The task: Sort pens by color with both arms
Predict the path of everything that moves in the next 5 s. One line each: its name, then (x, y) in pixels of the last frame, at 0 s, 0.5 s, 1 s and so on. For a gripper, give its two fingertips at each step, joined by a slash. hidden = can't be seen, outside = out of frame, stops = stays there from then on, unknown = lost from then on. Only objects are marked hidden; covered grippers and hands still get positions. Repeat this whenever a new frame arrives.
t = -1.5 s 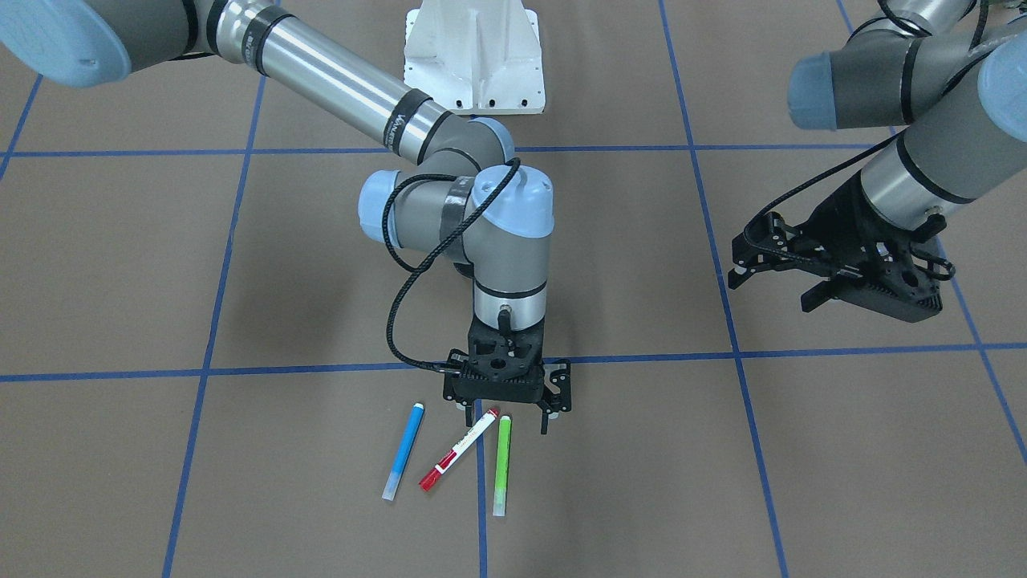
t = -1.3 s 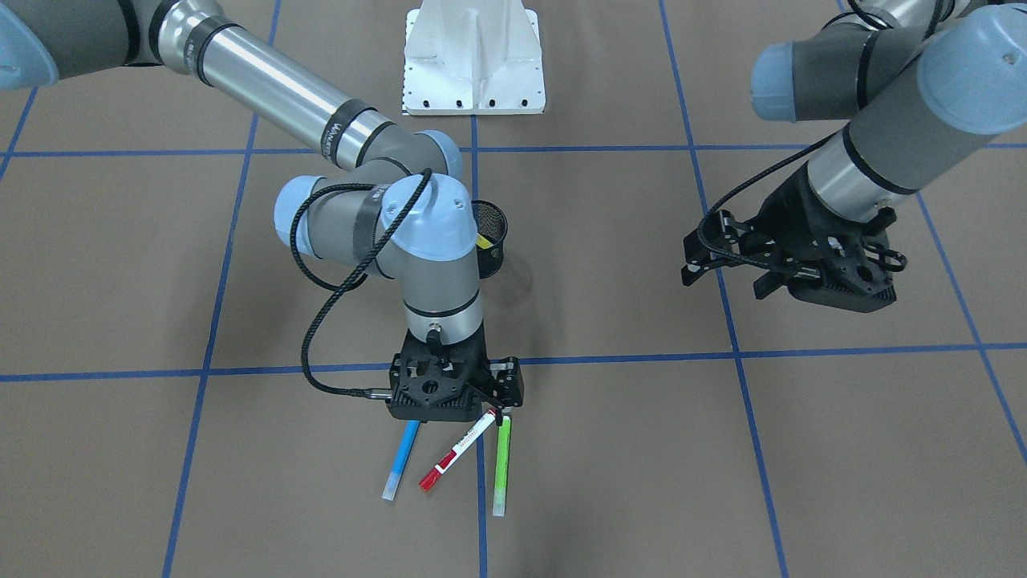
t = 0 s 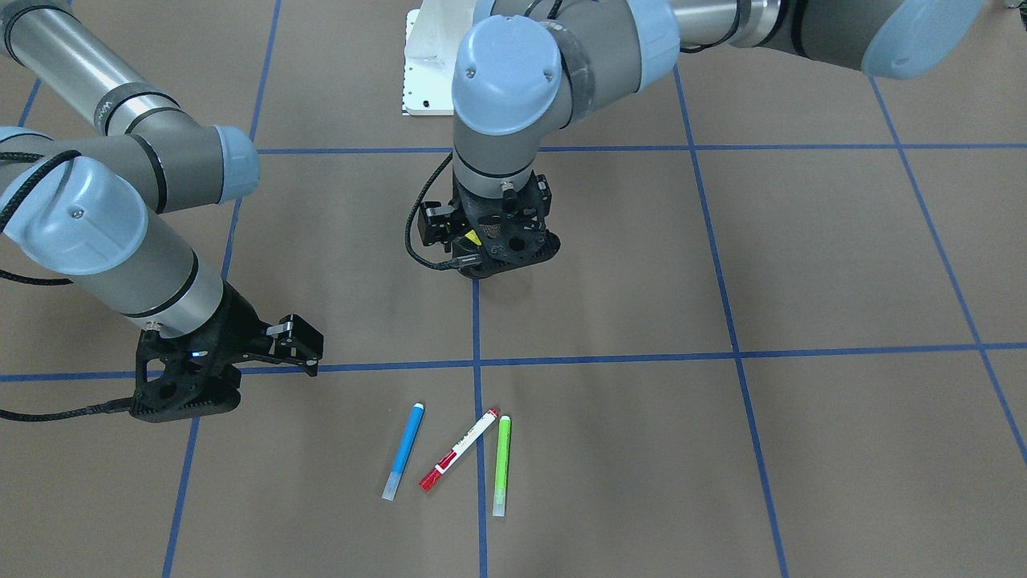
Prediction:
robot's left gripper: (518, 231)/(452, 246) (487, 232)/(427, 250) (479, 231)/(427, 246) (472, 229)/(438, 239) (470, 226)/(443, 234) (466, 220)/(442, 227) (464, 219)/(447, 224) (461, 215)/(454, 218) (476, 206)/(441, 215) stops
robot's right gripper: (314, 371)/(243, 382) (297, 360)/(229, 370) (290, 352)/(222, 362) stops

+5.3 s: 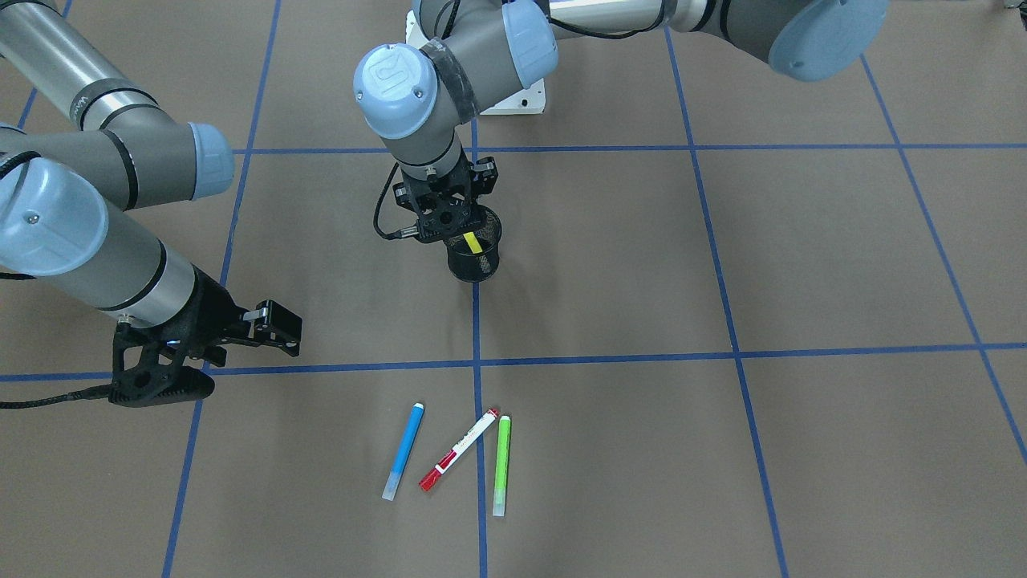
yellow marker: (470, 236) (470, 234) (470, 233) (469, 231) (479, 209) (512, 231) (548, 277) (564, 405) (561, 457) (551, 482) (546, 495)
robot's left gripper: (474, 202)/(444, 211) (474, 203)/(448, 210) (466, 202)/(452, 206) (464, 200)/(453, 203) (474, 176)/(463, 178) (520, 158)/(506, 158) (560, 232)/(546, 229) (577, 360)/(564, 358) (569, 443)/(556, 441) (564, 458)/(540, 454) (578, 453)/(514, 442)

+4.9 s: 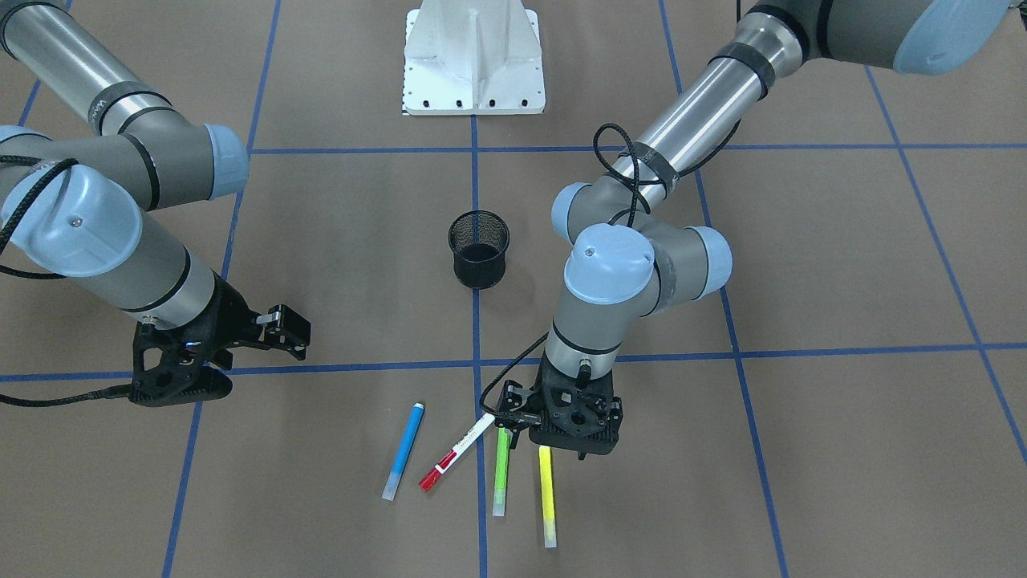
robot's left gripper: (575, 454)/(517, 444) (623, 424)/(555, 414) (822, 381)/(744, 364) outside/(997, 327) outside outside outside outside outside stops
robot's right gripper: (301, 354)/(234, 364) (253, 362)/(183, 374) (83, 353)/(6, 371) outside outside outside outside outside stops

